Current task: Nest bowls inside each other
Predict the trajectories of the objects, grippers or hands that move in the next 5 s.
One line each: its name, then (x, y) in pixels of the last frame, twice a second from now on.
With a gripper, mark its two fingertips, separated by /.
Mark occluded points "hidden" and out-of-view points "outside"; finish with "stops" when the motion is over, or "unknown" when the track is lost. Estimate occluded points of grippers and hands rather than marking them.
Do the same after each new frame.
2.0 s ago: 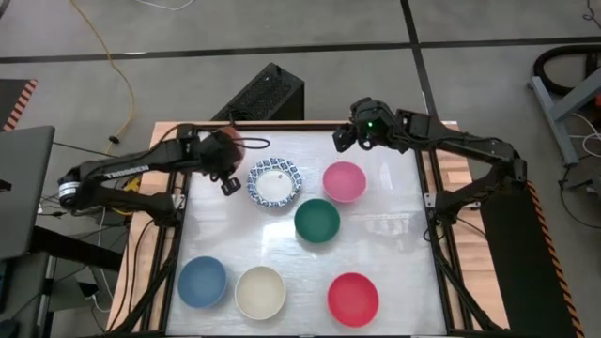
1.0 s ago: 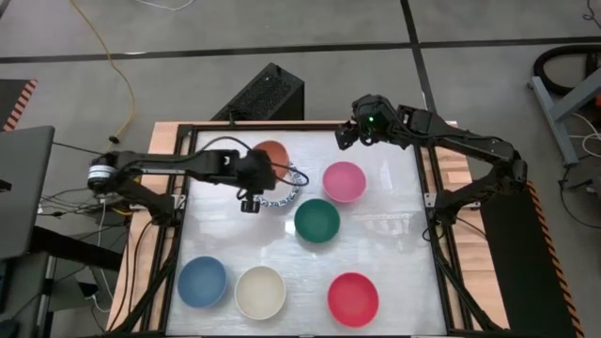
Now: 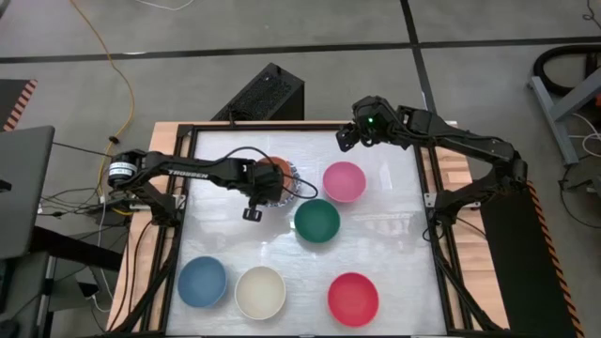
robot's left gripper: (268, 197)/(268, 197) (269, 198)/(269, 198) (269, 194)/(268, 201) (270, 186)/(269, 197) (273, 180)/(275, 191) (295, 189)/(295, 200) (308, 213)/(305, 225) (311, 201)/(312, 213) (294, 196)/(288, 209) (191, 242)/(166, 262) (118, 305)/(88, 327)
robot's right gripper: (341, 127)/(353, 120) (340, 128)/(353, 121) (339, 130)/(351, 122) (341, 133)/(353, 125) (359, 148)/(372, 141) (355, 165)/(367, 157) (361, 166)/(373, 157) (372, 221)/(379, 208) (367, 266)/(377, 253) (358, 283)/(367, 270) (357, 277)/(365, 263)

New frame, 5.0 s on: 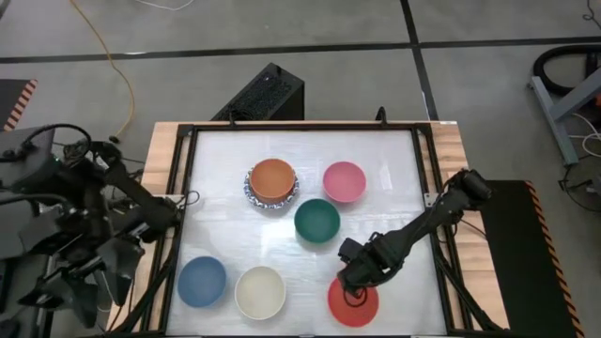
red bowl: (353, 300) (353, 300) (353, 300) (344, 292) (333, 282) (325, 248) (311, 191) (305, 169) (305, 163) (301, 162) (297, 162)
robot's left gripper: (118, 305)/(88, 327) (116, 311)/(88, 335) (144, 292)/(120, 317) (191, 221)/(181, 246) (204, 187)/(205, 201) (214, 177)/(221, 188) (246, 163)/(251, 171) (274, 165)/(281, 172) (280, 149)/(288, 156) (284, 150)/(290, 156) (282, 150)/(282, 150)
robot's right gripper: (357, 277)/(365, 263) (359, 277)/(366, 262) (362, 284)/(366, 270) (352, 271)/(352, 270) (352, 266)/(352, 266) (345, 237)/(346, 237) (329, 181)/(330, 180) (324, 159)/(325, 159) (327, 152)/(327, 152) stops

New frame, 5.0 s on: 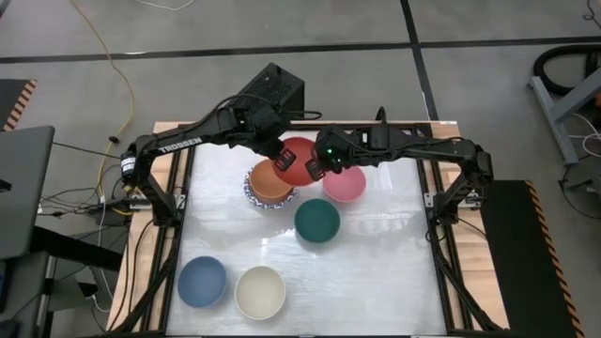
red bowl: (297, 161) (276, 165) (273, 170) (273, 174) (272, 174) (273, 175) stops
robot's left gripper: (281, 151)/(281, 151) (264, 154)/(264, 154) (259, 155)/(259, 155) (260, 161)/(260, 161) (258, 164)/(258, 164) (258, 163)/(262, 166) (256, 168)/(266, 174) (253, 165)/(262, 171) (258, 148)/(265, 154) (259, 163)/(266, 172) (264, 166)/(271, 175)
robot's right gripper: (322, 154)/(326, 152) (328, 152)/(338, 143) (366, 147)/(375, 140) (373, 153)/(383, 145) (375, 154)/(385, 146) (375, 154)/(385, 146) (375, 157)/(385, 147) (369, 160)/(378, 151) (363, 170)/(374, 164) (365, 173)/(375, 170) (359, 174)/(369, 172)

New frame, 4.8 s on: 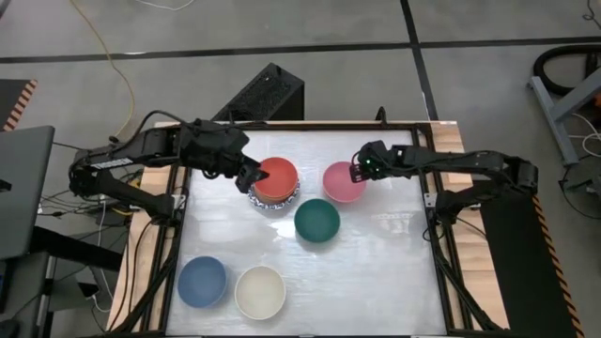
pink bowl: (345, 182) (346, 182) (346, 180) (344, 168) (338, 145) (336, 148) (334, 151) (332, 157) (325, 157) (320, 159) (294, 165)
robot's left gripper: (261, 165)/(269, 174) (267, 167)/(275, 176) (268, 167)/(275, 176) (279, 160)/(286, 169) (296, 155)/(305, 163) (307, 153)/(318, 160) (305, 145)/(317, 152) (308, 148)/(314, 152) (305, 147)/(305, 147) (300, 149)/(300, 149) (281, 152)/(281, 152)
robot's right gripper: (359, 170)/(369, 168) (357, 179)/(367, 176) (360, 182)/(361, 182) (358, 164)/(358, 164) (355, 136)/(355, 136) (353, 137)/(353, 137) (350, 142)/(350, 142) (347, 147)/(347, 147) (343, 150)/(346, 149) (338, 153)/(346, 148) (355, 148)/(363, 144)

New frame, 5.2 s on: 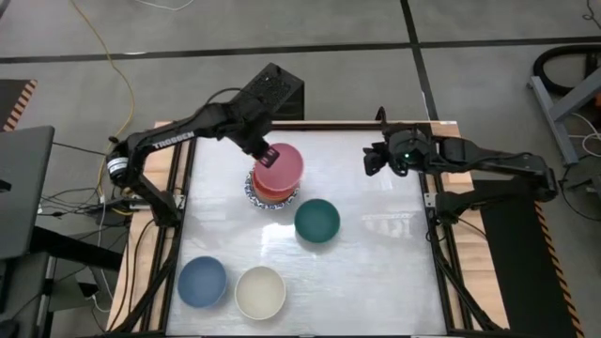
robot's left gripper: (267, 154)/(267, 154) (262, 155)/(262, 155) (260, 163)/(260, 163) (260, 164)/(263, 168) (257, 156)/(264, 165) (240, 161)/(245, 172) (207, 205)/(207, 220) (208, 234)/(208, 250) (207, 249)/(205, 265) (205, 250)/(204, 265) (202, 254)/(203, 255)
robot's right gripper: (363, 150)/(371, 145) (361, 153)/(370, 149) (360, 155)/(369, 150) (359, 156)/(369, 150) (359, 156)/(369, 149) (359, 155)/(370, 149) (359, 156)/(370, 149) (359, 156)/(369, 150) (357, 162)/(367, 155) (353, 167)/(364, 160) (354, 167)/(365, 159)

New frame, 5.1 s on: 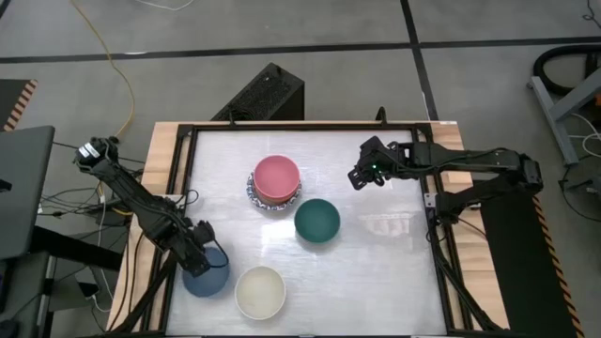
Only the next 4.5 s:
blue bowl: (206, 272) (225, 246) (243, 221) (258, 196) (273, 178) (277, 172) stops
robot's left gripper: (204, 253)/(204, 253) (219, 239)/(219, 239) (228, 224)/(228, 224) (244, 199)/(244, 199) (258, 177)/(258, 177) (260, 164)/(260, 164) (263, 160)/(263, 160) (259, 164)/(259, 164) (263, 162)/(265, 164) (260, 158)/(268, 166)

